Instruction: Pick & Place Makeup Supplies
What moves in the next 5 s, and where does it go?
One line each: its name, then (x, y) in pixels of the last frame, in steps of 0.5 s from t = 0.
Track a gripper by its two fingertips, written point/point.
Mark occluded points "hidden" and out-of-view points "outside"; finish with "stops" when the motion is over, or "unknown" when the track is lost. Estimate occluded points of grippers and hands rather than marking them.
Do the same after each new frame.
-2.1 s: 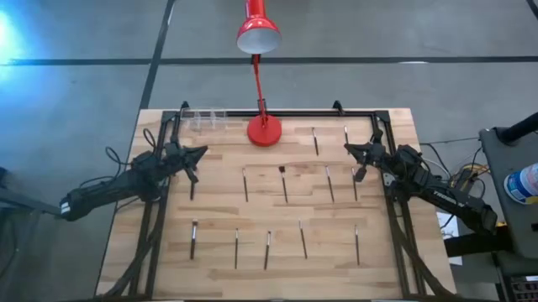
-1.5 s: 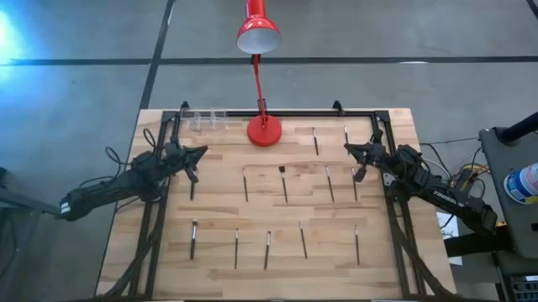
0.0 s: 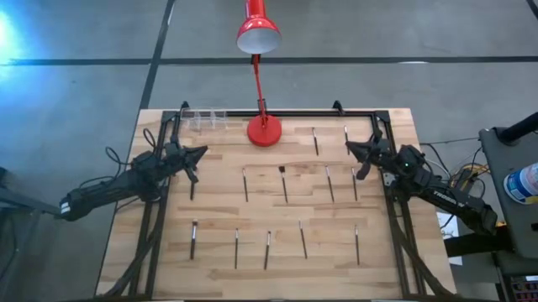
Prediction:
thin black makeup brush: (330, 184) (330, 184) (330, 184) (330, 184) (330, 184) (319, 181) (300, 177) (282, 173) (264, 175) (259, 177) (257, 173)
robot's left gripper: (209, 150)/(209, 150) (209, 150)/(209, 150) (209, 150)/(209, 150) (209, 150)/(209, 150) (210, 151)/(210, 151) (210, 152)/(210, 152) (214, 157)/(214, 157) (223, 163)/(224, 163) (247, 169)/(247, 175) (265, 172)/(264, 179) (265, 167)/(265, 168)
robot's right gripper: (345, 143)/(345, 143) (336, 152)/(336, 152) (330, 160)/(330, 160) (329, 169)/(330, 169) (323, 167)/(326, 166) (323, 168)/(323, 168) (309, 160)/(309, 160) (278, 158)/(278, 158) (259, 165)/(259, 165) (257, 167)/(257, 167) (259, 164)/(259, 163)

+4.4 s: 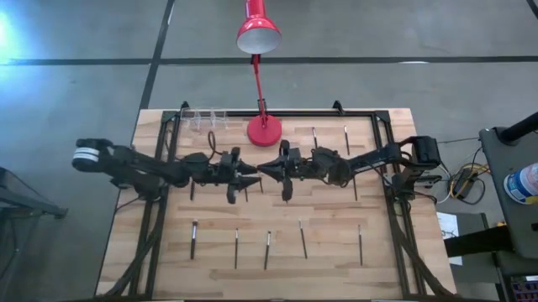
thin black makeup brush: (260, 176) (258, 179) (250, 152) (219, 126) (194, 106) (193, 107) (192, 107) hidden hidden hidden hidden
robot's left gripper: (262, 171)/(261, 178) (267, 172)/(267, 173) (258, 143)/(258, 143) (225, 97)/(226, 97) (188, 82)/(189, 82) (183, 80)/(184, 80) (179, 87)/(179, 87) (182, 95)/(182, 95) (184, 98)/(185, 97) (187, 98)/(188, 97) (215, 112)/(215, 112)
robot's right gripper: (257, 167)/(257, 167) (258, 165)/(258, 165) (270, 163)/(271, 159) (295, 154)/(295, 154) (305, 143)/(305, 143) stops

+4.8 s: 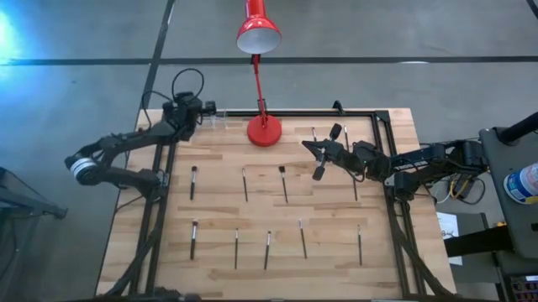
pale-tipped makeup brush: (346, 140) (346, 140) (346, 140) (346, 140) (346, 140) (346, 140) (346, 141) (345, 142) (344, 144) (333, 147) (314, 154)
robot's left gripper: (195, 98)/(195, 98) (231, 128)/(231, 128) (241, 142)/(241, 142) (243, 145)/(243, 145) (248, 147)/(248, 147) (248, 149)/(248, 149) (248, 152)/(248, 152) (248, 159)/(248, 159) (246, 161)/(246, 161) (248, 167)/(248, 167) (258, 170)/(258, 175)
robot's right gripper: (301, 143)/(301, 142) (295, 145)/(295, 145) (315, 141)/(315, 141) (344, 130)/(344, 130) (345, 125)/(350, 124) (341, 127)/(347, 126) (341, 128)/(345, 128) (340, 131)/(342, 131) (339, 133)/(339, 133) (328, 129)/(328, 129) (307, 145)/(307, 145)

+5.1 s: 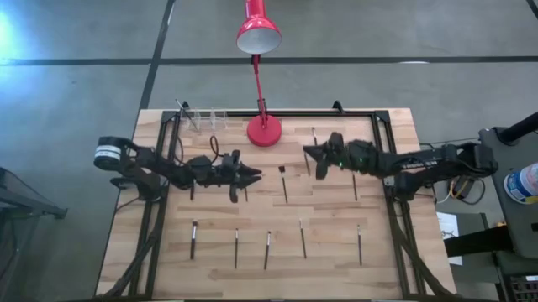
pale-tipped makeup brush: (306, 158) (288, 177) (273, 180) (276, 186) (279, 207) (280, 218) (280, 228) (280, 224) (281, 219) (274, 205) (270, 198)
robot's left gripper: (262, 173)/(262, 177) (274, 175)/(274, 180) (276, 179)/(276, 184) (276, 180)/(275, 185) (275, 184)/(275, 184) (261, 208)/(261, 208) (258, 216)/(257, 220) (256, 216)/(256, 219) (258, 207)/(258, 210) (253, 198)/(252, 201) (262, 193)/(262, 197)
robot's right gripper: (302, 150)/(302, 150) (287, 173)/(287, 173) (269, 176)/(269, 176) (271, 178)/(271, 178) (272, 180)/(272, 180) (289, 196)/(289, 195) (285, 225)/(286, 218) (283, 230)/(284, 225) (286, 222)/(286, 222) (278, 203)/(278, 203) (272, 200)/(272, 200)

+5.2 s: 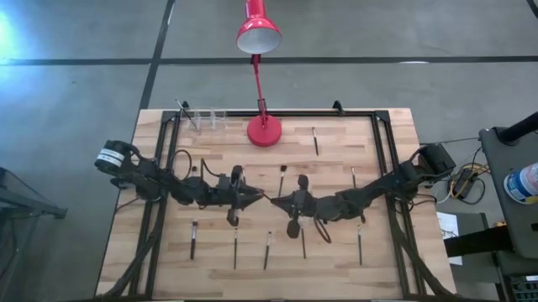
pale-tipped makeup brush: (269, 199) (268, 199) (266, 189) hidden (190, 116) stops
robot's left gripper: (263, 191)/(263, 195) (264, 190)/(264, 193) (256, 166)/(256, 167) (209, 112)/(210, 112) (185, 94)/(185, 94) (184, 100)/(185, 99) (185, 104)/(186, 103) (185, 103)/(188, 103) (216, 128)/(216, 128) (232, 163)/(232, 163) (237, 169)/(237, 169)
robot's right gripper: (271, 201)/(271, 201) (271, 202)/(271, 202) (274, 198)/(276, 193) (277, 195)/(277, 193) (278, 195)/(278, 194) (278, 195)/(278, 194) (278, 195)/(278, 195) (278, 195)/(278, 195) (284, 194)/(285, 194) (298, 186)/(298, 186) (299, 196)/(302, 193)

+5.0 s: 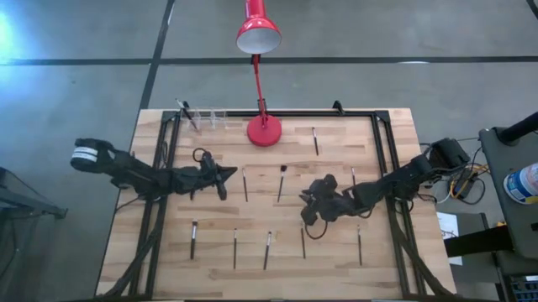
thin black makeup brush: (303, 240) (303, 240) (298, 240) (288, 240) (288, 239) (288, 239) (287, 236) (285, 230) (284, 224) (281, 216) (275, 211)
black and silver makeup brush: (267, 250) (267, 250) (267, 250) (267, 250) (267, 250) (267, 250) (264, 249) (256, 248) (247, 247) (240, 246) (240, 246)
robot's left gripper: (237, 169)/(237, 169) (244, 176)/(244, 176) (246, 177)/(246, 177) (246, 178)/(246, 178) (246, 178)/(246, 178) (246, 178)/(246, 178) (246, 178)/(246, 178) (248, 182)/(248, 182) (261, 197)/(261, 199) (271, 207)/(271, 214) (278, 210)/(278, 216)
robot's right gripper: (299, 196)/(302, 193) (301, 216)/(306, 211) (298, 225)/(302, 220) (297, 224)/(298, 222) (295, 228)/(296, 222) (297, 230)/(296, 222) (300, 228)/(299, 223) (298, 226)/(298, 225) (301, 217)/(301, 217) (299, 209)/(299, 209) (289, 206)/(289, 206)

